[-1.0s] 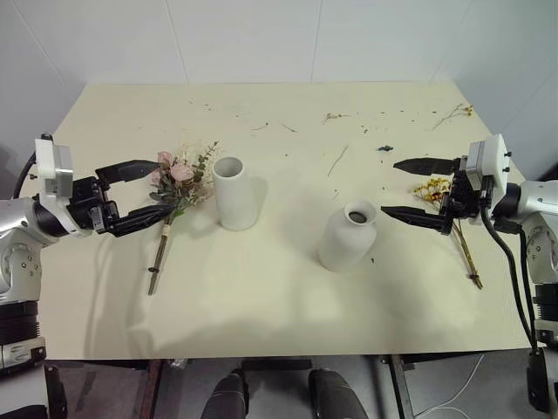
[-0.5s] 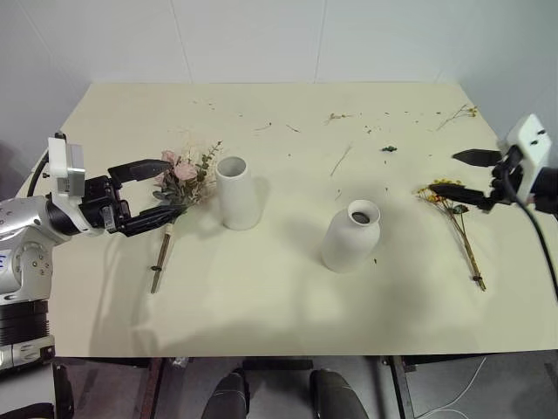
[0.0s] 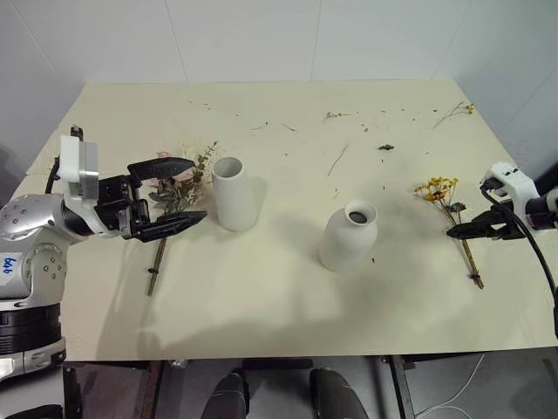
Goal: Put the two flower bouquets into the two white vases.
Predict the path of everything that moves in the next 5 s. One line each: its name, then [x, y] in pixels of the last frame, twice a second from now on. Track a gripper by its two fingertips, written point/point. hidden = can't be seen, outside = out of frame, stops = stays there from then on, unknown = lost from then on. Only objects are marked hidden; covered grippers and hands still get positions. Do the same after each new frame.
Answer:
yellow flower bouquet: [449, 218] [446, 210] [442, 148] [460, 41] [418, 74] [417, 72] [400, 91] [396, 116] [364, 179] [357, 181] [357, 181]
left gripper: [195, 162]/[208, 213] [201, 168]/[213, 219] [197, 158]/[211, 210] [197, 155]/[213, 200] [197, 157]/[212, 201] [195, 152]/[210, 196] [197, 154]/[211, 197] [195, 153]/[209, 196] [155, 162]/[176, 203] [153, 217]/[180, 235] [195, 237]/[206, 240]
right gripper: [450, 230]/[446, 233] [448, 229]/[445, 232] [449, 167]/[446, 170] [444, 65]/[440, 69] [396, 121]/[392, 126] [395, 120]/[391, 125] [381, 137]/[377, 141] [378, 163]/[373, 168] [399, 161]/[386, 196] [422, 168]/[416, 215] [399, 191]/[398, 244]

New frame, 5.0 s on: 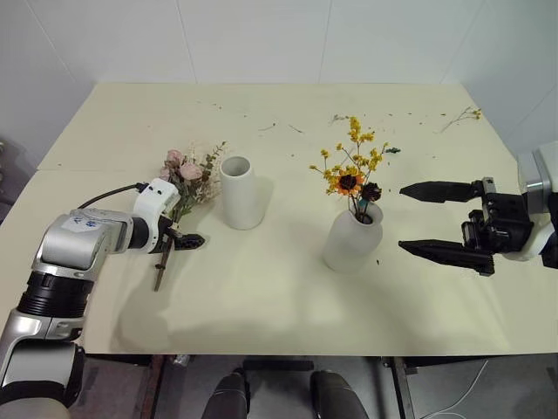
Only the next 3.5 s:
pink rose bouquet: [183, 196] [170, 151] [132, 30] [194, 35] [208, 37] [215, 52] [214, 99] [208, 116]
left gripper: [195, 237]/[206, 240] [175, 188]/[181, 191] [152, 71]/[160, 74] [216, 74]/[224, 80] [232, 73]/[240, 78] [239, 93]/[246, 99] [239, 139]/[248, 140] [176, 161]/[193, 200]
right gripper: [399, 191]/[398, 244] [398, 184]/[395, 235] [398, 175]/[391, 221] [396, 173]/[384, 216] [399, 171]/[385, 216] [400, 171]/[384, 214] [401, 173]/[383, 215] [415, 171]/[398, 214]

